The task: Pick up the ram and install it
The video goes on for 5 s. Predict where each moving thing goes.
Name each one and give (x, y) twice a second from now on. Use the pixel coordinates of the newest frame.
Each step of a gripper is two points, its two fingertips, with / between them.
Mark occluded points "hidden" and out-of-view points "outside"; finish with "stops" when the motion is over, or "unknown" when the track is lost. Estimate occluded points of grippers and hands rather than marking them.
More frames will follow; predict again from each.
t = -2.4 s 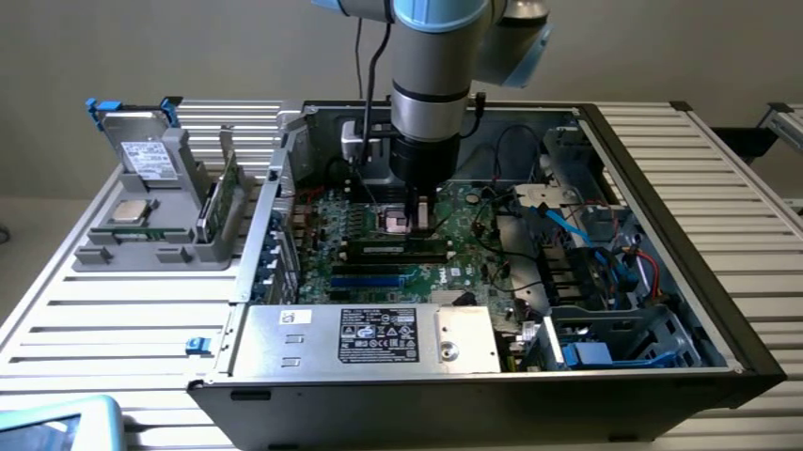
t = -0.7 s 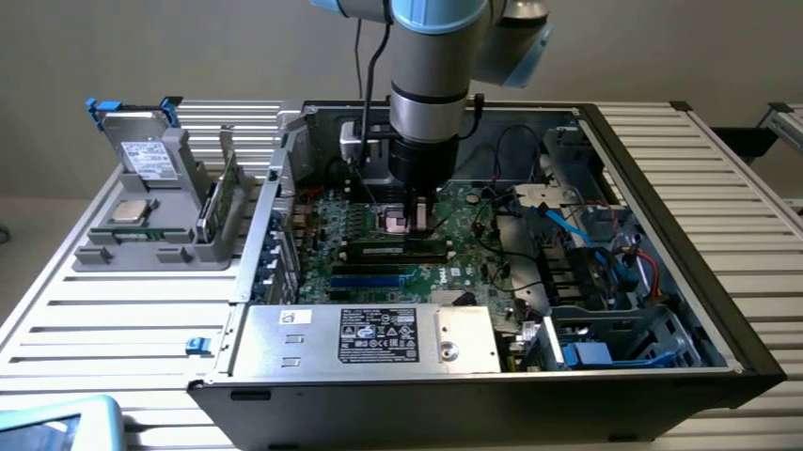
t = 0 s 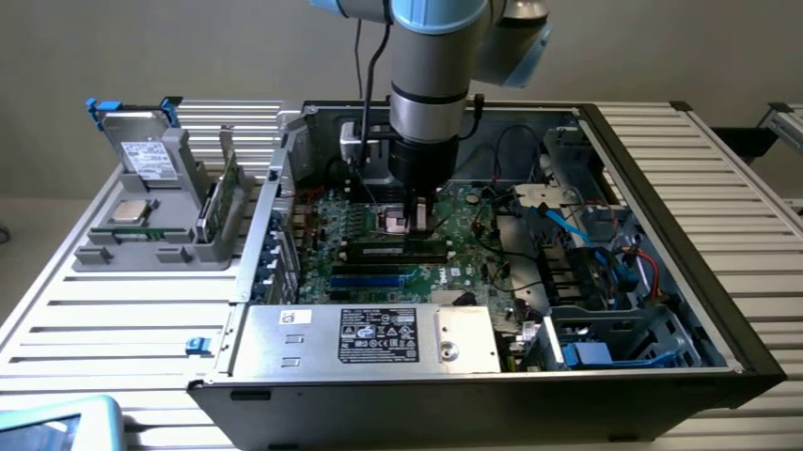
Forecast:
gripper: (412, 244)/(413, 246) (412, 245)/(413, 247) (412, 246)/(412, 248) (412, 246)/(412, 248) (416, 238)/(416, 244) (423, 232)/(423, 238) (423, 231)/(424, 237) (423, 231)/(424, 237) (423, 233)/(423, 236) (424, 234)/(424, 235) (431, 238)/(431, 238)

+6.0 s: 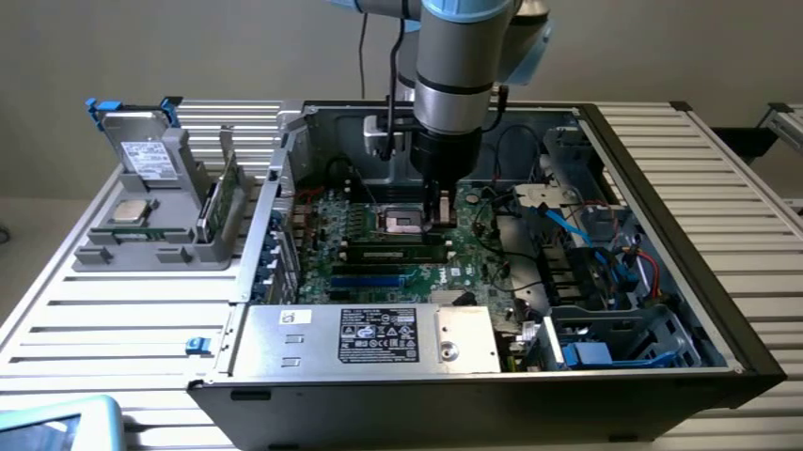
gripper: (431, 241)/(431, 241) (432, 242)/(432, 243) (432, 242)/(432, 242) (431, 244)/(431, 245) (431, 245)/(431, 246) (426, 239)/(426, 239) (409, 237)/(409, 238) (395, 239)/(395, 239) (393, 242)/(393, 243) stops

